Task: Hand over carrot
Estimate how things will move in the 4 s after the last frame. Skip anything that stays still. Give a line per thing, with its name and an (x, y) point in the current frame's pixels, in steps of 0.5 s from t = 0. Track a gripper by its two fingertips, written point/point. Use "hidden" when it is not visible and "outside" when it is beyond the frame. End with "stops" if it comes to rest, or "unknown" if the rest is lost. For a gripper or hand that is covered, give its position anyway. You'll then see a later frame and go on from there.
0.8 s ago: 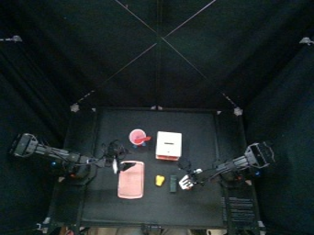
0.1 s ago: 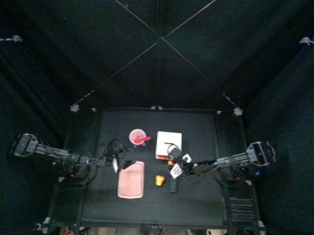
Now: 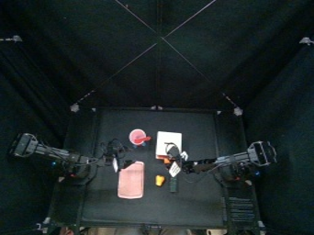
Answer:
orange toy carrot: (167, 162) (164, 156) (167, 153) (166, 149) (160, 151) (158, 152) stops
robot's left gripper: (132, 153)/(134, 163) (137, 157)/(138, 169) (150, 156)/(153, 168) (155, 152)/(162, 162) (157, 153)/(164, 163) (155, 152)/(162, 161) stops
robot's right gripper: (163, 165)/(168, 159) (162, 158)/(165, 151) (165, 156)/(168, 148) (164, 152)/(168, 145) (157, 155)/(161, 147) (155, 155)/(159, 148) stops

